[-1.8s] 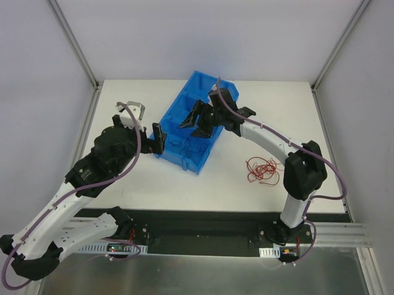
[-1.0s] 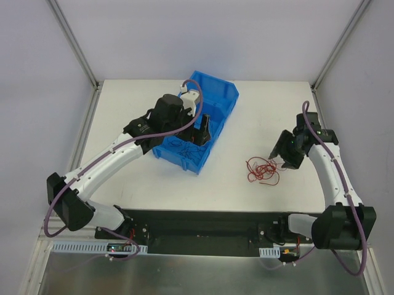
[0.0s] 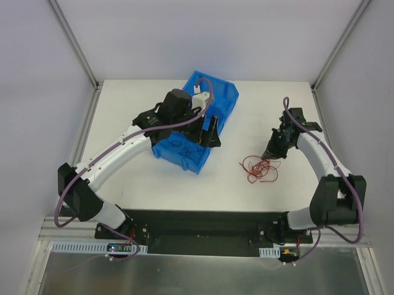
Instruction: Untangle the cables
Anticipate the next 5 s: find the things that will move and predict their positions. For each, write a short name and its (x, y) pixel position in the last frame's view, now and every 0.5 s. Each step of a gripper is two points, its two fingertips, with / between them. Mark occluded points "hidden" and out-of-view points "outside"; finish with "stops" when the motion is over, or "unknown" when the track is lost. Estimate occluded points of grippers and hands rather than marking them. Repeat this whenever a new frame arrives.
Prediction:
thin red cable: (261, 168) (248, 167) (251, 151) (278, 117) (275, 111) (266, 112) (245, 101) (228, 86) (219, 93) (212, 99) (212, 99)
thin red cable: (259, 170) (246, 172) (247, 161) (256, 149) (255, 160) (252, 169) stops
thick red cable: (258, 170) (245, 172) (245, 162) (255, 152) (251, 162) (247, 171) stops
robot's left gripper: (205, 136)/(221, 144) (230, 133)/(241, 145) (250, 141)/(255, 152) (249, 154)/(252, 157) (239, 156)/(245, 162) (219, 133)/(228, 147) (182, 134)/(198, 148) (164, 138)/(183, 149) (163, 135)/(183, 146) (183, 130)/(200, 142) (201, 137)/(216, 144)
robot's right gripper: (263, 157)/(263, 157) (257, 147)/(257, 147) (262, 121)/(262, 121) (295, 75)/(295, 75) (304, 70)/(304, 70) (282, 82)/(282, 82) (255, 70)/(255, 70) (226, 50)/(226, 50) (208, 78)/(214, 84) (219, 92)/(231, 100) (249, 150)/(260, 153)

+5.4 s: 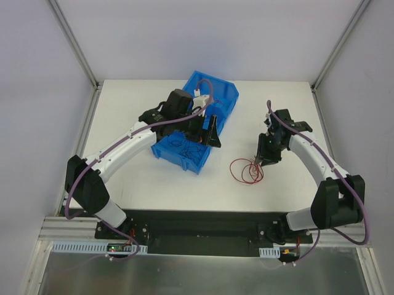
thin red cable: (252, 169) (252, 169) (250, 171) (247, 170) (248, 160) (248, 155) (262, 149) (256, 155) (257, 155) (254, 156) (252, 155)
thick red cable: (247, 171) (247, 171) (244, 173) (240, 174) (240, 169) (241, 168) (253, 162) (248, 163) (255, 163) (251, 164) (248, 162)
robot's left gripper: (207, 141)/(221, 145) (203, 141)/(217, 146) (203, 144)/(217, 148) (221, 147)/(230, 154) (240, 141)/(248, 147) (254, 161)/(259, 165) (239, 146)/(246, 151) (245, 136)/(252, 145) (251, 139)/(258, 146) (249, 138)/(256, 147) (250, 136)/(257, 144)
robot's right gripper: (256, 163)/(261, 164) (253, 165)/(255, 166) (252, 166)/(252, 166) (253, 157)/(253, 157) (254, 152)/(254, 152) (259, 136)/(259, 136) (269, 140)/(269, 140) (263, 141)/(263, 141) (260, 140)/(260, 140) stops

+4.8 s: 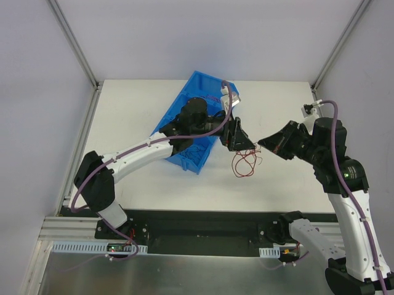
thin red cable: (251, 156) (254, 154) (257, 148) (265, 149) (264, 145) (260, 142) (282, 114) (298, 88) (293, 106) (267, 129) (269, 114)
thick red cable: (245, 163) (252, 160) (246, 171) (249, 176) (249, 175) (248, 176) (246, 172) (245, 165) (241, 165) (228, 177) (229, 177)
robot's left gripper: (249, 137)/(256, 146) (253, 134)/(261, 142) (235, 165)/(245, 171) (238, 155)/(247, 163) (245, 128)/(253, 143) (262, 132)/(269, 150) (248, 160)/(254, 166) (240, 159)/(245, 165) (233, 161)/(238, 166) (239, 143)/(245, 157) (258, 141)/(263, 154)
robot's right gripper: (259, 141)/(259, 141) (258, 140)/(258, 140) (275, 108)/(275, 108) (287, 113)/(287, 113) (286, 104)/(286, 104) (280, 100)/(280, 100) (324, 61)/(324, 61) (364, 13)/(364, 13) (360, 33)/(360, 33) (301, 79)/(301, 79) (313, 50)/(313, 50)

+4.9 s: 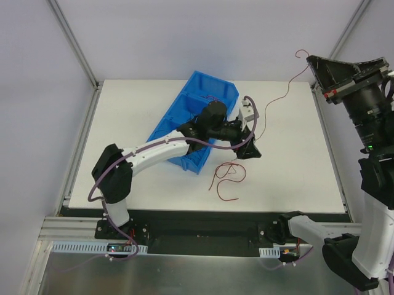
thin red cable: (266, 114) (289, 112) (299, 111) (268, 87) (249, 70) (229, 68) (223, 77) (223, 90) (225, 96) stops
thick red cable: (228, 178) (232, 174) (235, 171) stops
robot's left gripper: (256, 140)/(261, 154) (245, 163)/(248, 166) (236, 139)/(245, 151) (197, 114)/(215, 129) (176, 119)/(197, 133) (169, 121)/(191, 134) (169, 122)/(190, 135) (168, 119)/(190, 132) (168, 119)/(190, 133) (166, 121)/(188, 134) (164, 123)/(186, 136)
robot's right gripper: (310, 55)/(310, 55) outside (326, 48)/(326, 48) (291, 35)/(291, 35) (257, 11)/(257, 11) (230, 20)/(230, 20) (219, 60)/(219, 60) (222, 55)/(222, 55) (205, 83)/(218, 85) (193, 87)/(210, 86) (199, 89)/(217, 91)

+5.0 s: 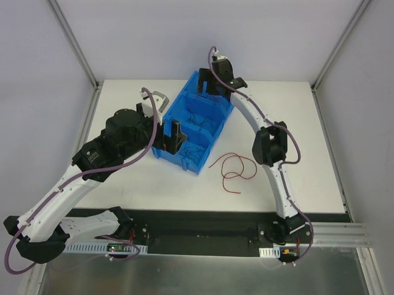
thin red cable: (226, 96) (229, 96) (229, 96) hidden (234, 103) (222, 96) (224, 99) (230, 101) stops
robot's left gripper: (165, 123)/(187, 136) (173, 125)/(194, 137) (169, 123)/(191, 134) (164, 124)/(187, 135) (161, 125)/(183, 135) (162, 125)/(184, 136) (162, 125)/(184, 136) (164, 126)/(186, 136) (168, 127)/(190, 137) stops
robot's right gripper: (199, 88)/(218, 90) (221, 73)/(241, 76) (198, 89)/(212, 95) (185, 103)/(195, 114) (187, 107)/(188, 109) (190, 90)/(190, 90) (194, 81)/(195, 82) (215, 83)/(226, 93) (252, 107)/(264, 115) (248, 114)/(253, 126) (250, 112)/(251, 112)

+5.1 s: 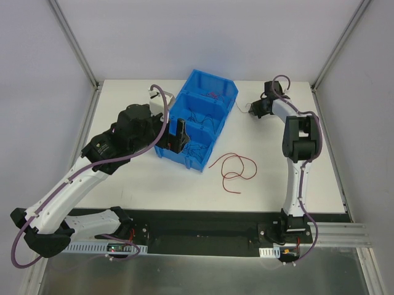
thin red cable: (230, 100) (220, 92) (212, 91) (215, 93) stops
thick red cable: (235, 171) (235, 171) (235, 171) (235, 171) (235, 171) (235, 171) (235, 171) (235, 174) (238, 176) (241, 169) (233, 139)
robot's left gripper: (167, 127)/(189, 138) (167, 127)/(189, 138) (161, 129)/(183, 140) (164, 130)/(186, 140) (175, 132)/(196, 142) (196, 129)/(214, 139) (187, 128)/(205, 139) (179, 129)/(198, 140) (182, 129)/(201, 139) (187, 128)/(206, 138) (176, 126)/(195, 137)
robot's right gripper: (250, 111)/(250, 111) (227, 79)/(227, 79) (216, 92)/(219, 92) (220, 81)/(235, 83) (230, 120)/(246, 123) (233, 173)/(247, 169) (230, 177)/(241, 166) (226, 182)/(233, 174) (235, 181)/(235, 181) (240, 166)/(240, 166) (227, 116)/(227, 116)

